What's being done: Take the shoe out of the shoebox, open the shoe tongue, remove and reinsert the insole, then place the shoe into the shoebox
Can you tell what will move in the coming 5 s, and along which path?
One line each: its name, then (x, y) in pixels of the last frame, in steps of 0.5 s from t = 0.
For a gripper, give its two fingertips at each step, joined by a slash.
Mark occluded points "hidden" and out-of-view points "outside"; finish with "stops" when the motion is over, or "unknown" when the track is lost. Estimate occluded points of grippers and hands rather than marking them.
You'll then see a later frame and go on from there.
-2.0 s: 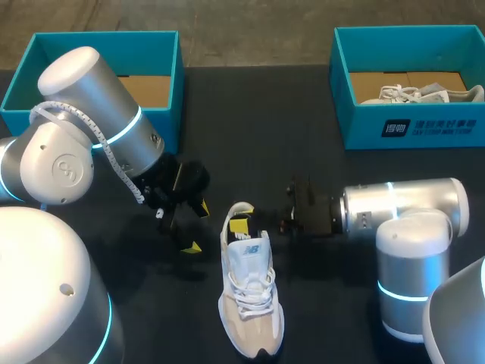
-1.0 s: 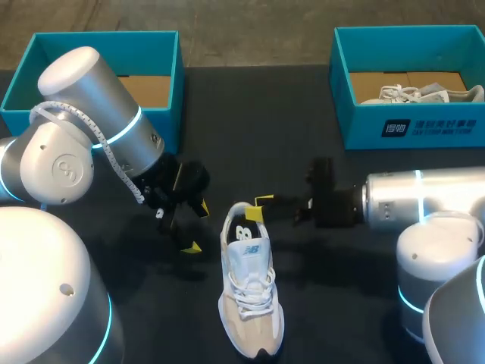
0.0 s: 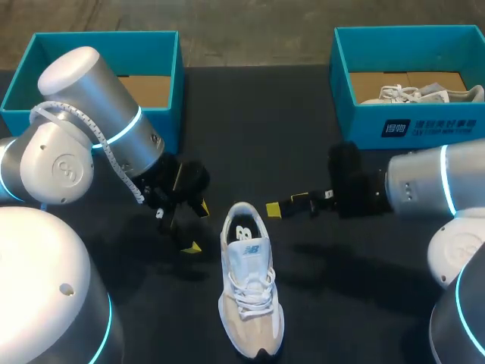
robot's left gripper: (204, 218)/(197, 250) (190, 209)/(174, 241) (176, 197)/(157, 230) (168, 191)/(147, 223) (158, 181)/(130, 211) (145, 167)/(119, 198) (138, 156)/(114, 187) (137, 153)/(112, 183) stops
robot's right gripper: (269, 211)/(291, 203) (263, 212)/(287, 203) (250, 212)/(278, 202) (236, 214)/(269, 206) (227, 220)/(260, 213) (228, 225)/(244, 219) (238, 219)/(238, 219) (236, 222)/(236, 222) (241, 224)/(241, 224) (242, 225)/(242, 225) (237, 236)/(237, 236)

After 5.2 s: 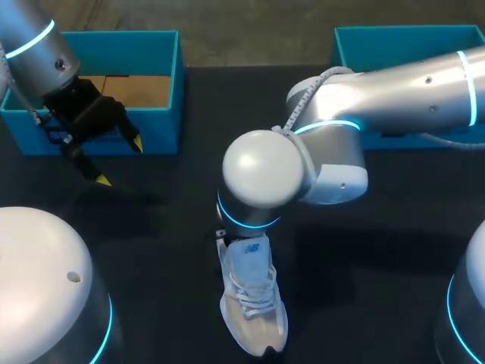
robot's right gripper: (235, 234)/(235, 234) (237, 234)/(237, 234) (235, 243)/(235, 243) (231, 233)/(231, 233) (233, 238)/(233, 238) (234, 242)/(234, 242) (235, 250)/(235, 250) (234, 252)/(234, 252) (243, 241)/(243, 241) (242, 248)/(257, 243) (230, 258)/(263, 248)

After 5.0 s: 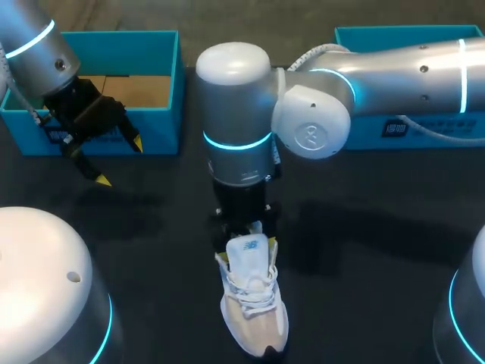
robot's right gripper: (230, 258)/(263, 248) (222, 262)/(263, 249) (218, 259)/(260, 246) (222, 260)/(263, 248) (220, 264)/(263, 252) (218, 262)/(261, 248) (219, 260)/(263, 246) (224, 260)/(270, 246) (224, 281)/(266, 270) (241, 275)/(253, 272) (247, 263)/(252, 261)

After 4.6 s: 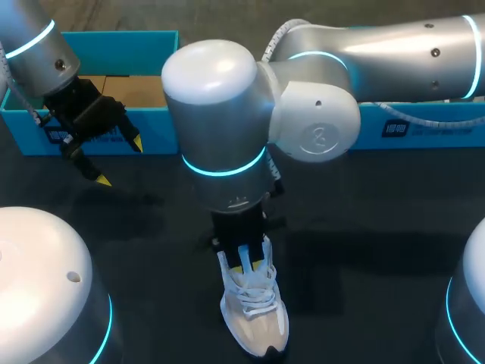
robot's left gripper: (137, 153)/(109, 183) (137, 153)/(109, 183) (137, 153)/(109, 183) (137, 153)/(109, 183) (137, 153)/(109, 183) (137, 153)/(109, 183) (137, 153)/(109, 183) (133, 149)/(110, 179) (126, 144)/(111, 173) (107, 138)/(108, 164) (86, 134)/(97, 154)
robot's right gripper: (242, 272)/(251, 269) (247, 260)/(252, 259) (244, 256)/(250, 254) (241, 253)/(251, 250) (243, 254)/(251, 251) (223, 246)/(251, 221) (225, 247)/(238, 209) (237, 244)/(234, 204) (232, 230)/(226, 192) (238, 221)/(229, 186) (236, 220)/(227, 187)

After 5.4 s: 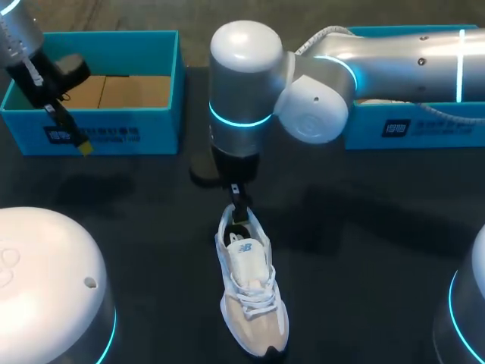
white and beige sneaker: (252, 284) (252, 284) (252, 282) (252, 271) (250, 255) (250, 239) (257, 220) (275, 184) (299, 143) (322, 105) (345, 72)
robot's left gripper: (74, 133)/(88, 151) (70, 131)/(85, 148) (68, 129)/(85, 144) (57, 130)/(76, 143) (35, 126)/(63, 135) (33, 125)/(60, 133) (22, 121)/(55, 124) (8, 113)/(49, 113) stops
robot's right gripper: (238, 222)/(228, 190) (241, 227)/(232, 196) (240, 229)/(232, 199) (235, 217)/(234, 210) (240, 198)/(240, 193) (247, 177)/(247, 172) (252, 169)/(252, 165) (276, 122)/(276, 117) (297, 74)/(297, 69) (304, 65)/(304, 60) (338, 14)/(337, 9)

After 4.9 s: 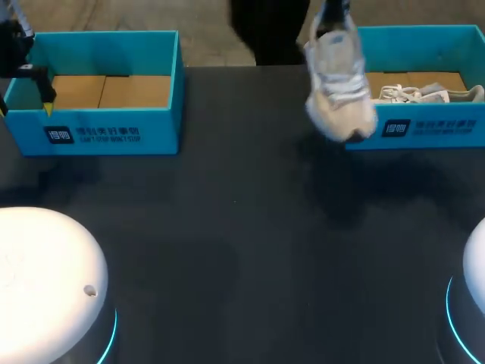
white and beige sneaker: (339, 78) (369, 46) (382, 32) (380, 22) (376, 13) (375, 6) (385, 15) (392, 21) (397, 25) (402, 28) (403, 31)
robot's right gripper: (329, 22)/(329, 17) outside outside (419, 2)/outside (433, 2)/outside outside (449, 15)/(454, 14) (450, 21)/(455, 20) (452, 26)/(457, 26) (460, 30)/(466, 30) (459, 31)/(465, 30)

